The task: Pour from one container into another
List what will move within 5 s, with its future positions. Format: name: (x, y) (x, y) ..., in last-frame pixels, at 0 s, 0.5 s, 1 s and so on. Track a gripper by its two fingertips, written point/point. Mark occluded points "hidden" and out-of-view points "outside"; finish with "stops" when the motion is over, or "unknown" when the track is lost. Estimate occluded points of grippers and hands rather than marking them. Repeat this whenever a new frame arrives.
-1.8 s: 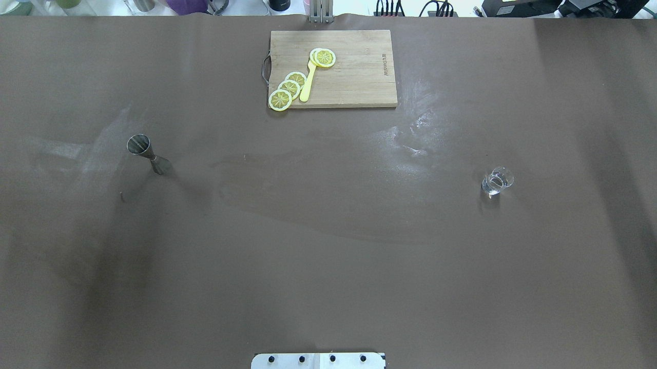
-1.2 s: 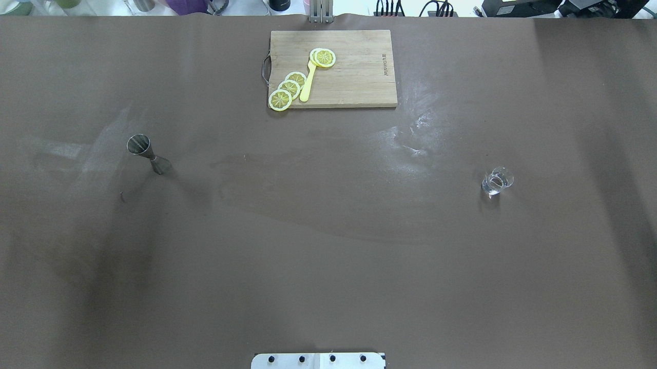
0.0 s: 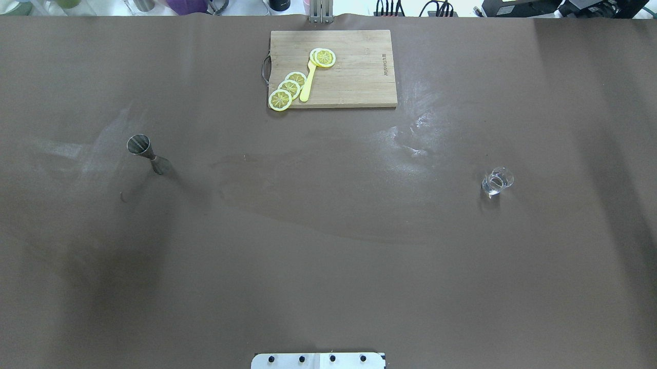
robot's right gripper: outside outside outside outside outside outside outside outside outside outside (652, 108)/outside

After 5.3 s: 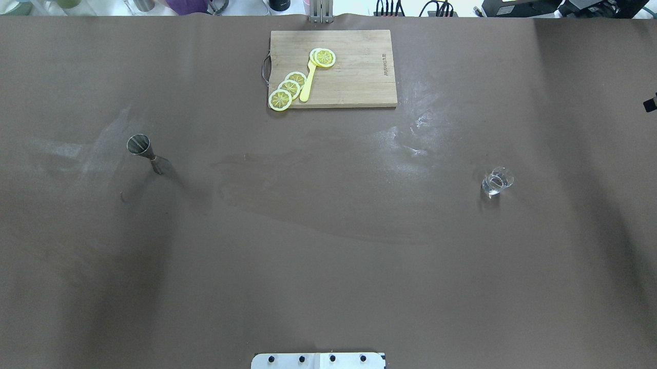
robot's left gripper: outside outside outside outside outside outside/(9, 139) outside/(26, 157) (2, 138)/(43, 161) (26, 162)/(72, 178) (50, 191)/(98, 195) (75, 203)/(119, 201)
robot's right gripper: (642, 105)/outside (608, 125)/(631, 105) (573, 163)/(586, 135) (563, 195)/(568, 161) (564, 207)/(564, 171) (549, 196)/(549, 160) (529, 185)/(528, 150) (519, 190)/(517, 156) (510, 189)/(509, 155) (505, 190)/(503, 156) (501, 192)/(498, 159)

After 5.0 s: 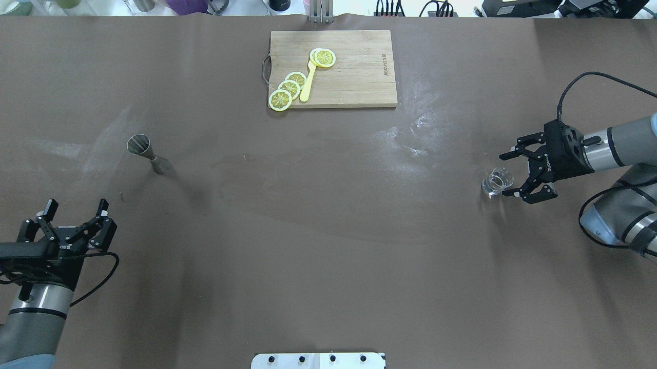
metal jigger: (148, 155) (148, 155) (148, 155) (150, 151) (157, 137) (210, 115) (278, 121) (292, 128) (302, 136) (307, 126) (309, 108)
small clear glass cup: (498, 182) (498, 182) (498, 182) (498, 183) (499, 183) (498, 178) (509, 152) (497, 122) (483, 93) (461, 84) (435, 82)
robot's left gripper: (73, 203)/(118, 201) (102, 190)/(143, 184) (133, 163)/(169, 155) (134, 140)/(156, 134) (149, 124)/(158, 122) (198, 103)/(207, 102) (264, 107)/(274, 107) (290, 125)/(300, 126) (290, 128)/(300, 130) (286, 112)/(295, 113) (292, 94)/(302, 95)
robot's right gripper: (501, 192)/(499, 159) (497, 190)/(494, 157) (494, 196)/(492, 165) (495, 197)/(493, 169) (492, 193)/(491, 175) (493, 188)/(491, 170) (501, 165)/(501, 147) (499, 131)/(499, 112) (481, 106)/(482, 88) (451, 97)/(453, 77) (422, 99)/(426, 79)

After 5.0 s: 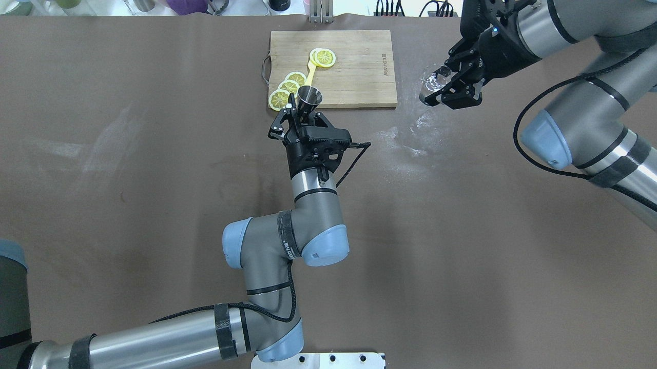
metal jigger: (309, 109) (316, 103) (322, 99) (324, 100) (327, 100) (327, 100) (329, 99) (330, 98) (331, 97) (332, 97) hidden
small clear glass cup: (436, 83) (419, 70) (405, 60) (383, 51) (368, 59) (360, 61) (359, 62) (358, 62) (357, 62) hidden hidden
robot's left gripper: (292, 94)/(302, 95) (298, 91)/(307, 92) (308, 89)/(317, 90) (309, 91)/(319, 92) (312, 92)/(322, 93) (313, 91)/(323, 92) (314, 90)/(324, 92) stops
robot's right gripper: (423, 100)/(427, 79) (411, 90)/(413, 68) (402, 79)/(403, 58) (383, 73)/(385, 52) (370, 81)/(372, 60) (363, 81)/(365, 61) (359, 83)/(362, 64) (360, 83)/(364, 64) (362, 82)/(366, 62) (365, 93)/(366, 72) (368, 93)/(368, 72)

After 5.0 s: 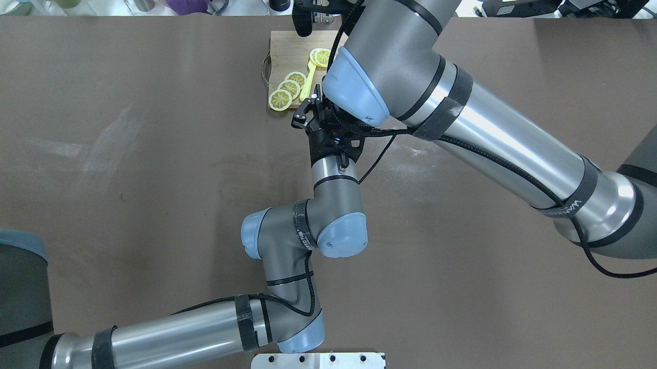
metal jigger: hidden hidden hidden hidden hidden hidden (316, 85) (279, 77) (223, 84) (166, 102) (154, 104)
small clear glass cup: hidden hidden hidden hidden hidden hidden (411, 36) (458, 30) (511, 45) (556, 81) (567, 101)
robot's left gripper: (317, 87)/(327, 89) (318, 86)/(328, 87) (318, 84)/(328, 85) (319, 83)/(328, 84) (319, 82)/(328, 84) (319, 83)/(329, 84) (318, 68)/(328, 71) (270, 63)/(280, 66) (213, 73)/(222, 77) (171, 92)/(180, 95) (162, 92)/(172, 96)
robot's right gripper: (368, 93)/(368, 72) (363, 92)/(363, 72) (360, 92)/(359, 71) (362, 92)/(361, 71) (371, 91)/(370, 70) (383, 73)/(382, 53) (413, 54)/(411, 31) (466, 46)/(464, 22) (510, 63)/(507, 40) (548, 96)/(544, 74) (561, 116)/(555, 95)

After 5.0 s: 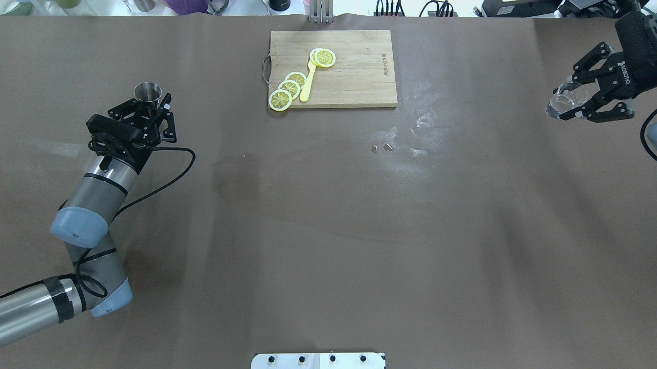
metal jigger: (154, 104) (157, 105) (135, 126) (125, 147) (105, 173) (92, 182) (80, 187) (77, 190) (78, 192) (81, 195) (83, 198)
small clear glass cup: (567, 100) (569, 110) (572, 117) (571, 120) (570, 124) (556, 124) (541, 122) (533, 123) (530, 126) (524, 130) (518, 133)
robot's left gripper: (162, 93)/(171, 96) (159, 95)/(169, 99) (141, 114)/(151, 116) (132, 139)/(142, 139) (109, 163)/(119, 162) (85, 165)/(95, 163) (81, 169)/(91, 167) (81, 174)/(90, 172) (83, 177)/(92, 174) (80, 178)/(100, 173) (77, 184)/(117, 176)
robot's right gripper: (561, 115)/(555, 94) (566, 127)/(561, 107) (568, 132)/(563, 112) (565, 132)/(560, 113) (564, 137)/(559, 118) (549, 133)/(546, 115) (531, 132)/(528, 114) (529, 134)/(526, 116) (526, 137)/(523, 119) (520, 140)/(517, 122) (513, 143)/(512, 125)

